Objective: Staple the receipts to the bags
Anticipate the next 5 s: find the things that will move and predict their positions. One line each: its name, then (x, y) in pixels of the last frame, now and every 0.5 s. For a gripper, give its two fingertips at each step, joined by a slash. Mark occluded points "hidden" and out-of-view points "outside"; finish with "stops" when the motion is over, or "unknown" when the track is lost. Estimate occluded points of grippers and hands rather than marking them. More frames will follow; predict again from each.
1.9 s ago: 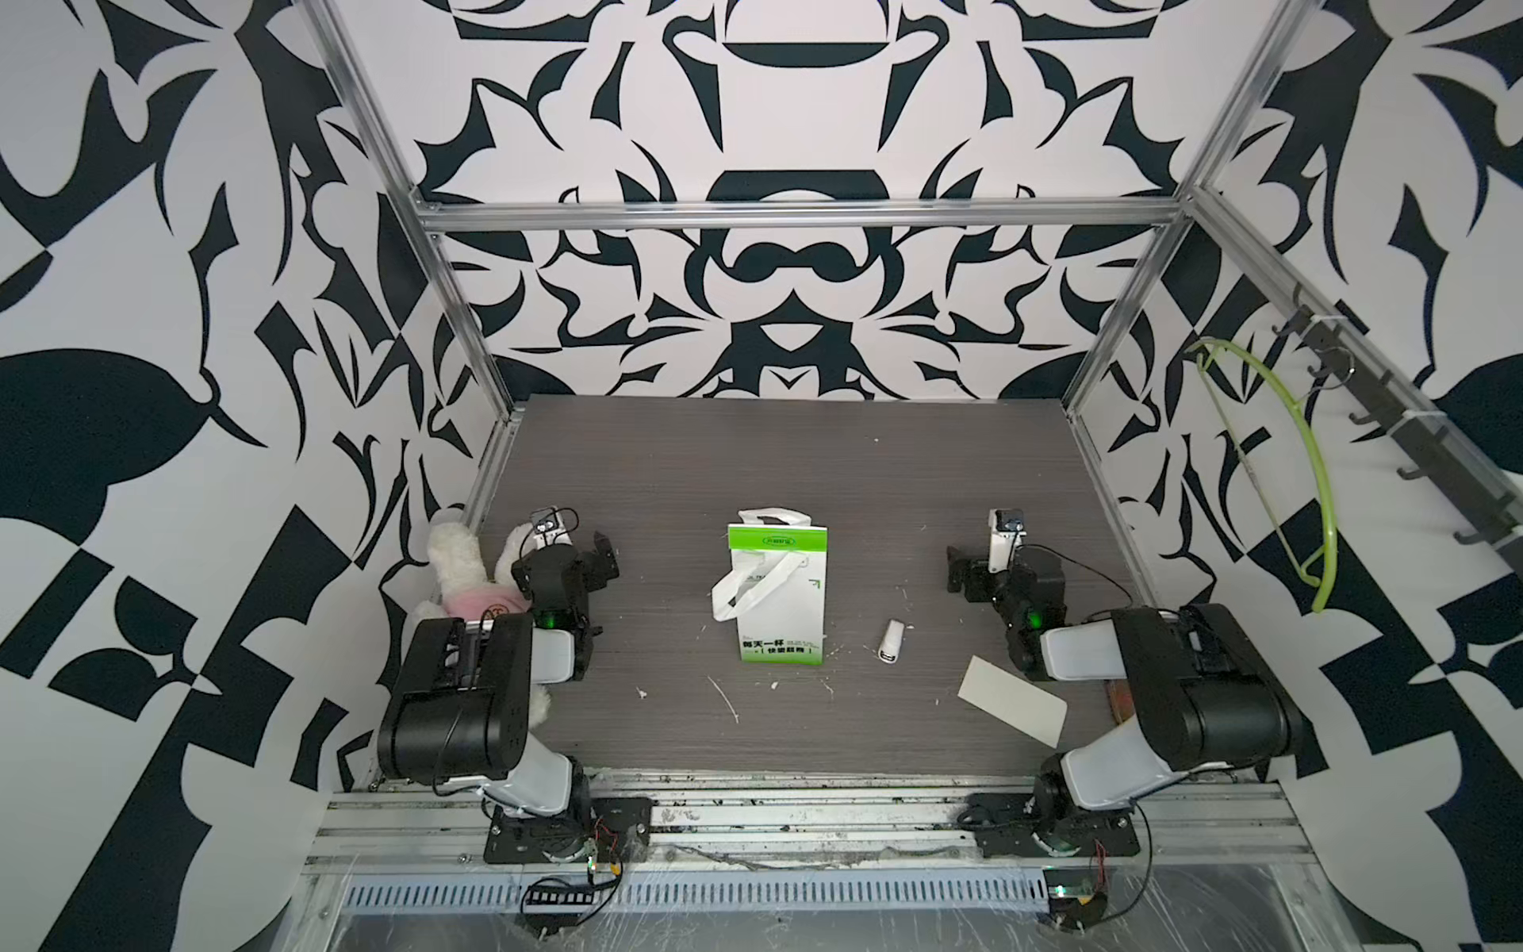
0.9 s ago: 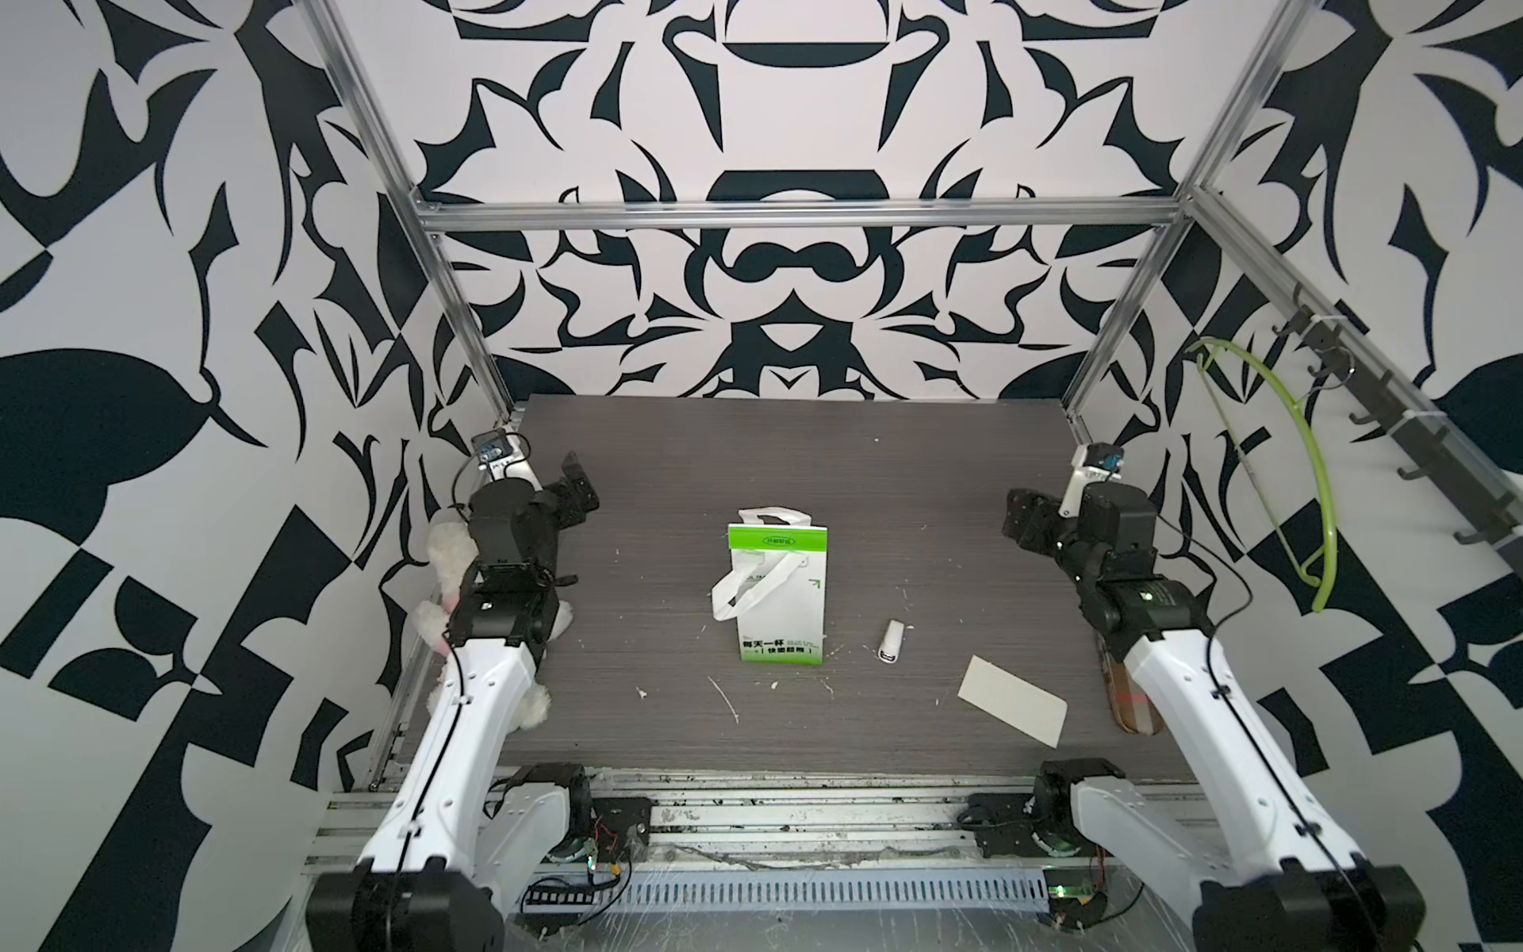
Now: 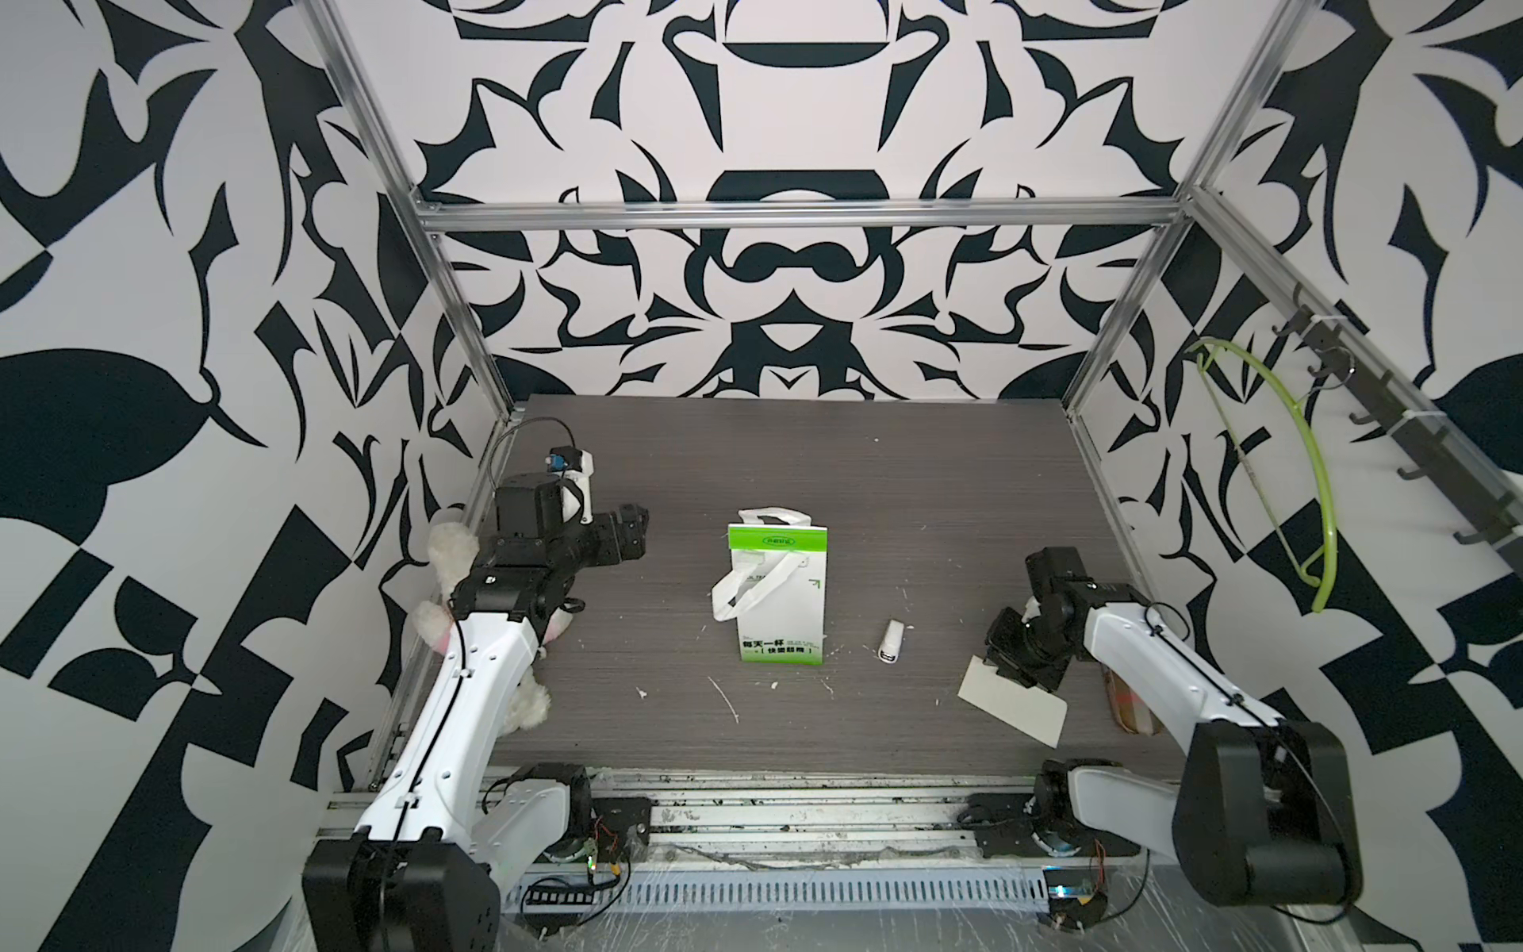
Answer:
white paper receipt: (1011, 700) (997, 676) (978, 609) (957, 587) (940, 569) (940, 569) (940, 569) (927, 569) (889, 565) (861, 564) (857, 564)
robot's left gripper: (588, 520)/(646, 514) (622, 473)/(676, 484) (728, 413)/(784, 442) (836, 426)/(898, 450) (903, 419)/(968, 431) (858, 418)/(922, 429) (703, 387)/(767, 386) (661, 431)/(719, 426) (663, 441)/(717, 440) (697, 483)/(739, 484) (715, 507)/(748, 503)
robot's right gripper: (983, 661)/(994, 670) (968, 645)/(972, 648) (950, 585)/(952, 587) (911, 552)/(912, 552) (983, 483)/(1021, 505) (976, 549)/(1004, 568) (971, 563)/(991, 573) (954, 560)/(972, 564) (919, 559)/(936, 563) (883, 523)/(894, 529) (861, 555)/(862, 555)

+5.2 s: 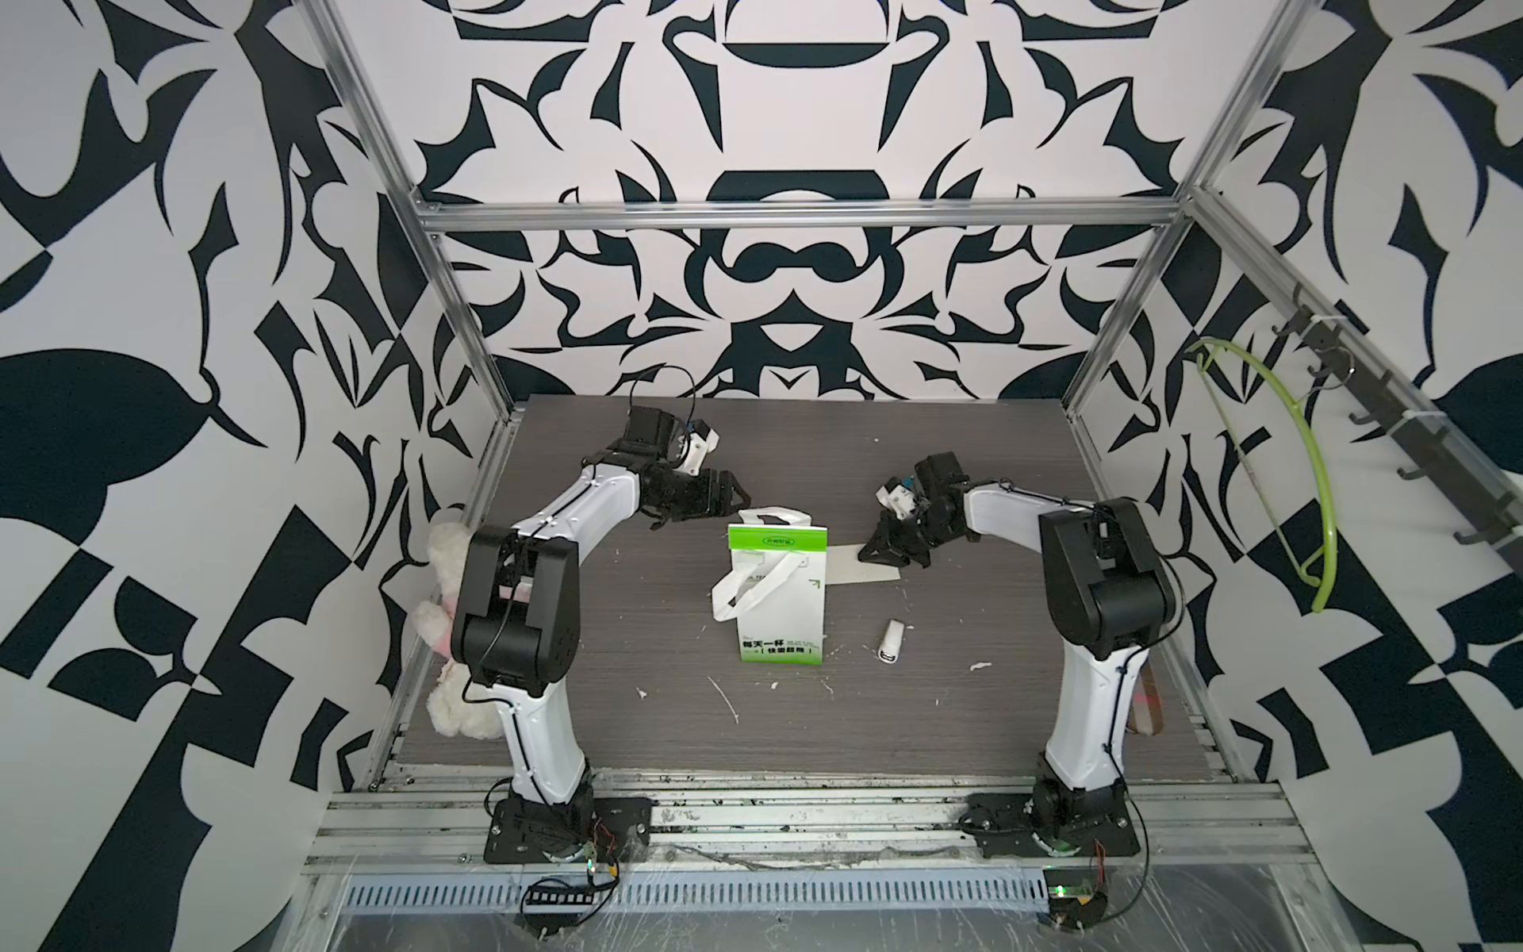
white paper receipt: (857, 564) (854, 545) (850, 521) (850, 521) (847, 521) (831, 521) (806, 516) stops
robot's left gripper: (715, 506)/(748, 502) (716, 500)/(749, 494) (727, 488)/(759, 483) (744, 485)/(772, 480) (721, 479)/(749, 473) (690, 490)/(718, 481) (705, 511)/(731, 500) (714, 495)/(738, 485) (732, 505)/(756, 493) (734, 515)/(756, 500) (754, 524)/(776, 510)
robot's right gripper: (860, 556)/(860, 556) (862, 539)/(862, 539) (851, 511)/(858, 516) (898, 499)/(919, 513) (889, 510)/(908, 523) (853, 512)/(868, 521) (832, 508)/(846, 516) (824, 498)/(837, 504) stops

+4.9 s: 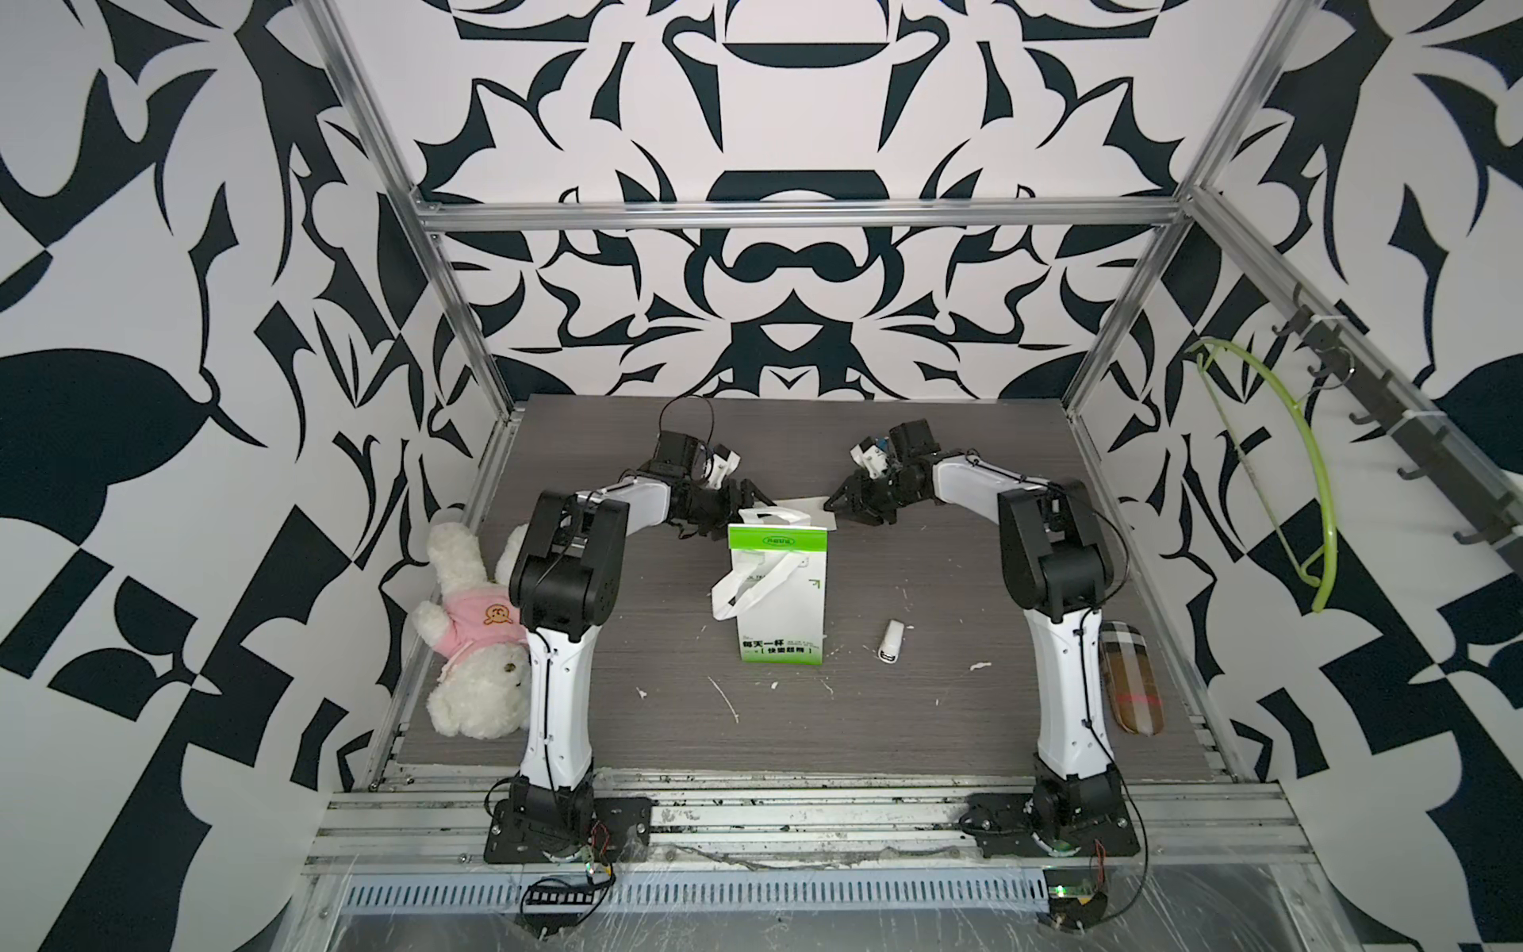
white paper receipt: (797, 514) (795, 510) (791, 506) (782, 502) (776, 502) (778, 501) (781, 500) (769, 504) (757, 508) stops
robot's left gripper: (752, 523)/(775, 509) (755, 526)/(777, 511) (757, 524)/(779, 510) (756, 525)/(779, 511) (759, 526)/(781, 511) (759, 527)/(781, 511) (753, 525)/(778, 508) (725, 527)/(752, 509) (708, 531)/(740, 513) stops
robot's right gripper: (823, 507)/(834, 514) (820, 506)/(834, 515) (805, 500)/(820, 512) (786, 498)/(809, 512) (779, 502)/(800, 510) (792, 507)/(808, 515) (792, 498)/(802, 508) (781, 502)/(790, 511) (767, 513)/(776, 519) (755, 522)/(762, 528) (754, 522)/(760, 528)

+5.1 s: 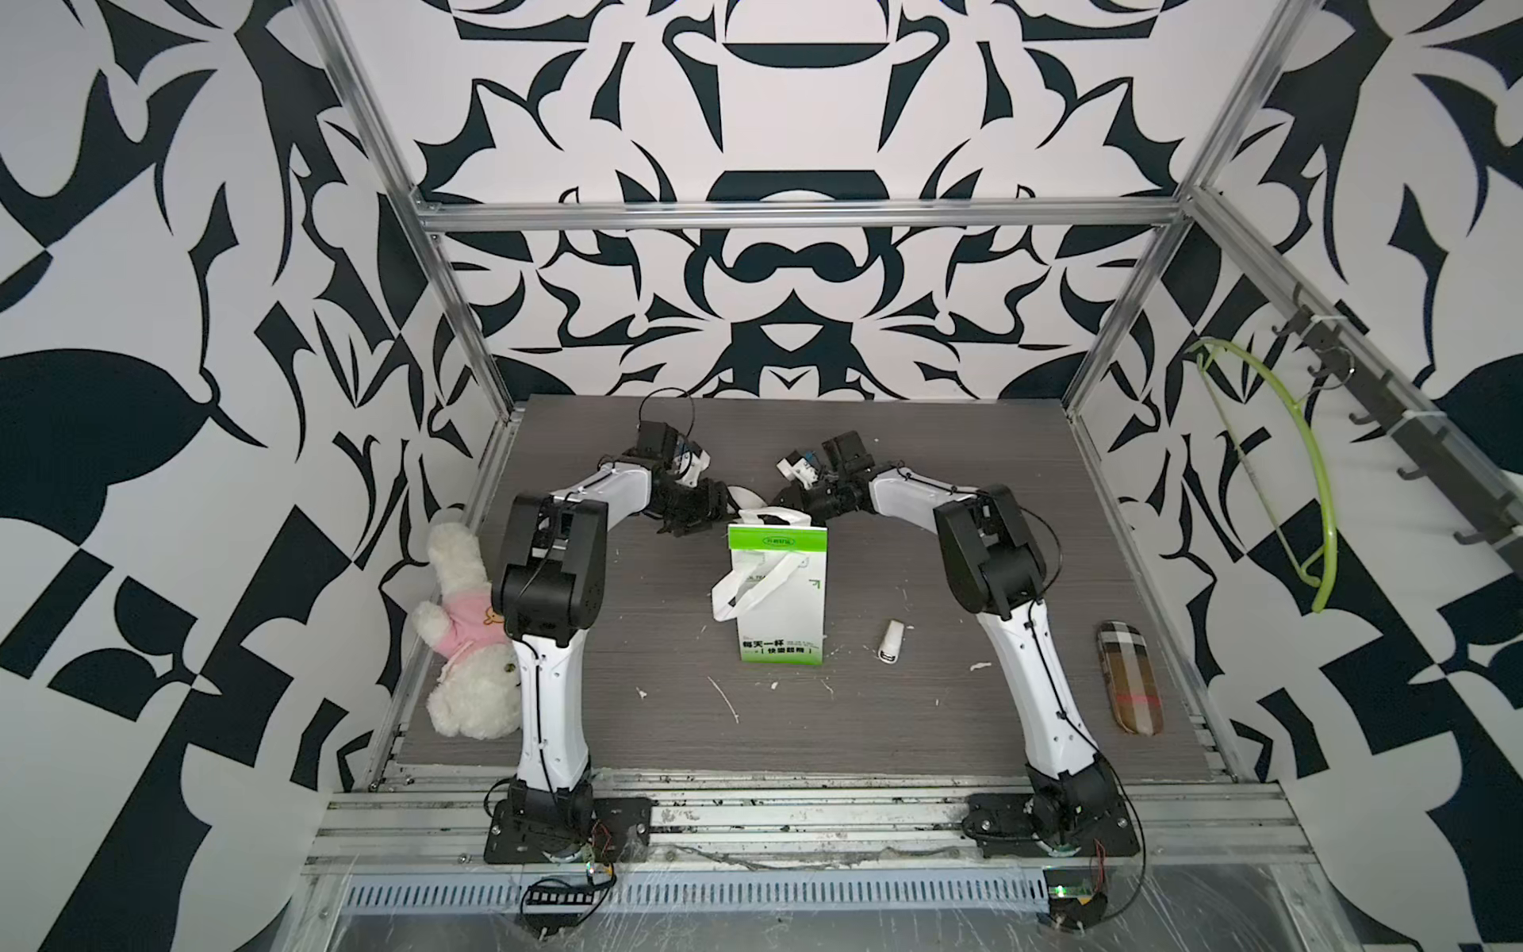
white paper receipt: (752, 507) (745, 502) (716, 502) (716, 501) (716, 500) (716, 500) (721, 502) (742, 512) (781, 516) (778, 519) (768, 521)
robot's left gripper: (712, 524)/(740, 514) (717, 523)/(735, 516) (698, 494)/(716, 486) (676, 496)/(712, 482) (682, 487)/(718, 476) (700, 495)/(722, 485) (699, 515)/(720, 503) (726, 528)/(747, 517) (761, 536)/(787, 522) (722, 512)/(749, 490) (739, 515)/(765, 494)
robot's right gripper: (754, 522)/(760, 528) (761, 521)/(767, 527) (829, 483)/(834, 490) (837, 488)/(851, 500) (834, 492)/(850, 504) (839, 500)/(845, 505) (834, 503)/(840, 507) (808, 502)/(818, 508) (828, 518)/(845, 531) (800, 514)/(818, 527) (782, 506)/(802, 522)

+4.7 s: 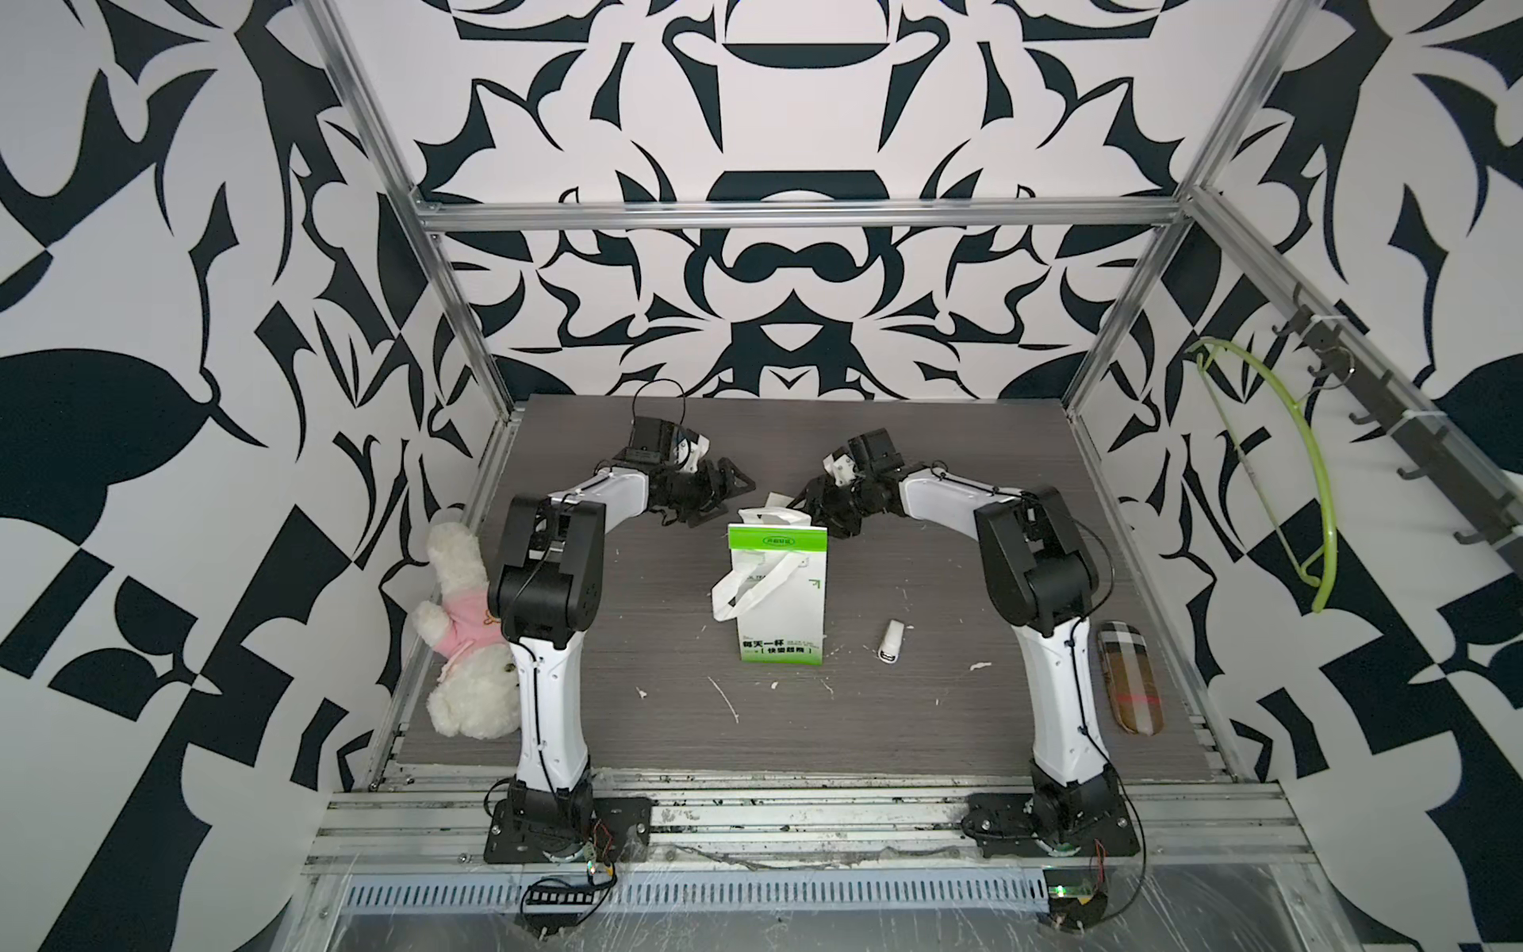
white paper receipt: (773, 519) (764, 524) (759, 526) (755, 530) (751, 534) (747, 535) (745, 535) (744, 535) (742, 535) (725, 533) (678, 483)
robot's left gripper: (728, 508)/(755, 486) (751, 513)/(777, 492) (750, 512)/(775, 491) (747, 516)/(773, 495) (753, 516)/(777, 496) (746, 515)/(769, 501) (742, 513)/(766, 503) (743, 513)/(764, 505) (743, 511)/(757, 506) (727, 509)/(740, 505) (664, 467)/(678, 460)
robot's right gripper: (787, 509)/(805, 523) (771, 499)/(790, 517) (759, 494)/(774, 512) (757, 499)/(770, 515) (758, 516)/(767, 524) (752, 513)/(758, 522) (754, 511)/(757, 517) (755, 513)/(756, 514) (755, 511)/(756, 513) (784, 511)/(786, 515) (882, 450)/(886, 454)

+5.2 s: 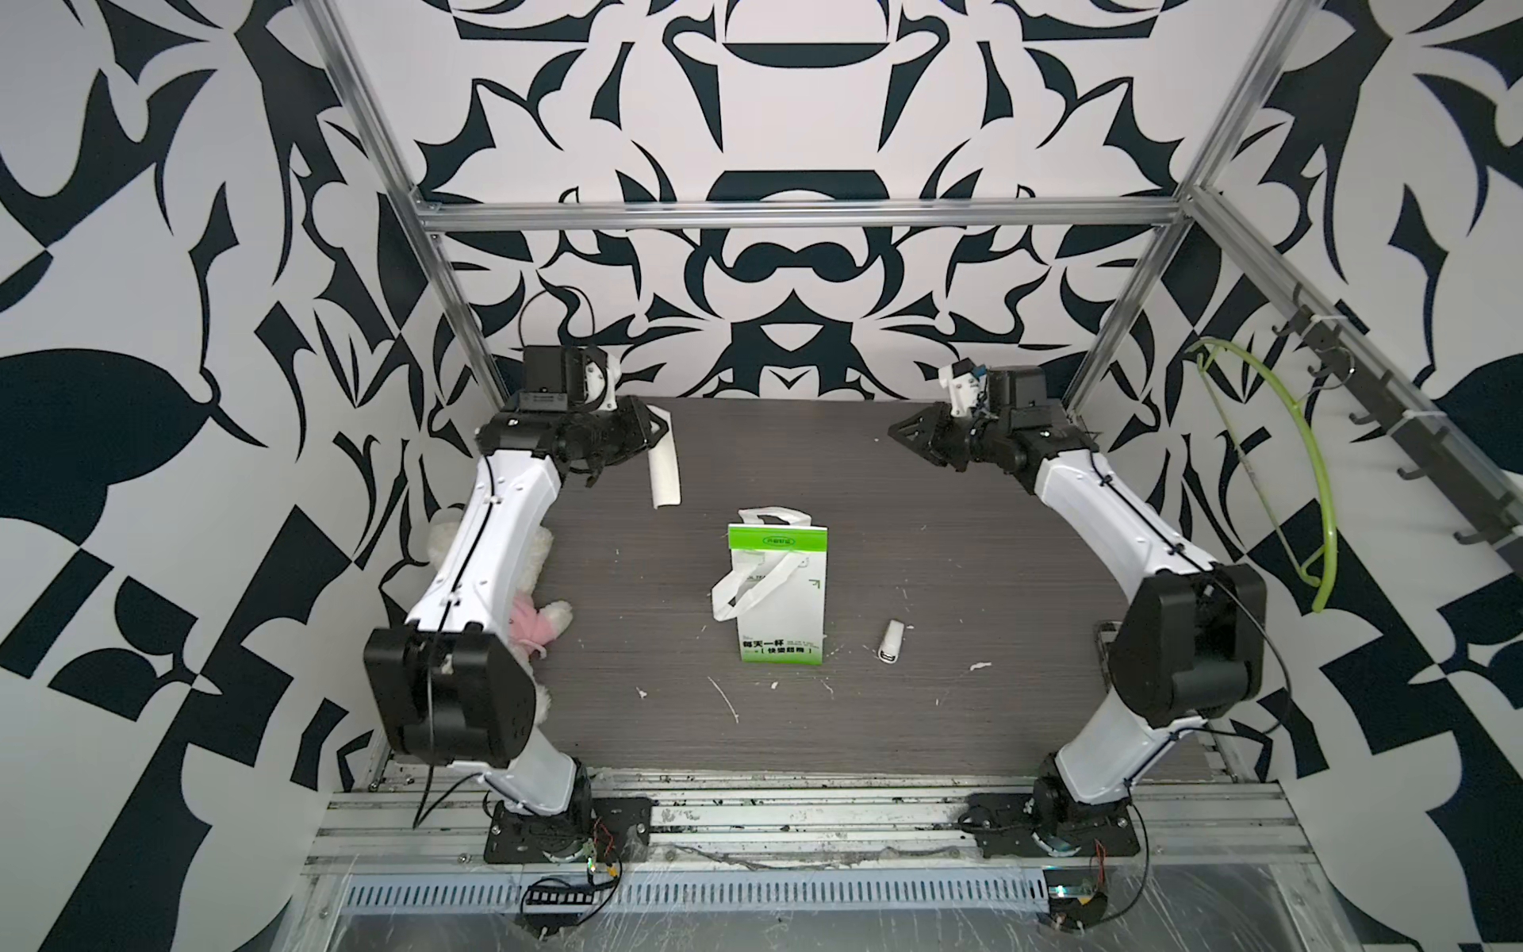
white paper receipt: (664, 459) (664, 371) (711, 340) (745, 340) (752, 343) (752, 364) (857, 430) (869, 488) stops
robot's left gripper: (653, 434)/(668, 427) (650, 339)/(662, 331) (698, 307)/(710, 297) (732, 307)/(744, 298) (741, 309)/(753, 300) (714, 309)/(754, 293) (693, 350)/(731, 370) (704, 441)/(722, 486) (723, 497)/(728, 539) (755, 537)/(753, 573) (768, 504)/(770, 555)
robot's right gripper: (890, 429)/(896, 433) (827, 394)/(833, 395) (780, 341)/(785, 345) (760, 332)/(762, 336) (753, 323)/(753, 326) (763, 338)/(763, 338) (873, 415)/(873, 415) (883, 482)/(883, 482) stops

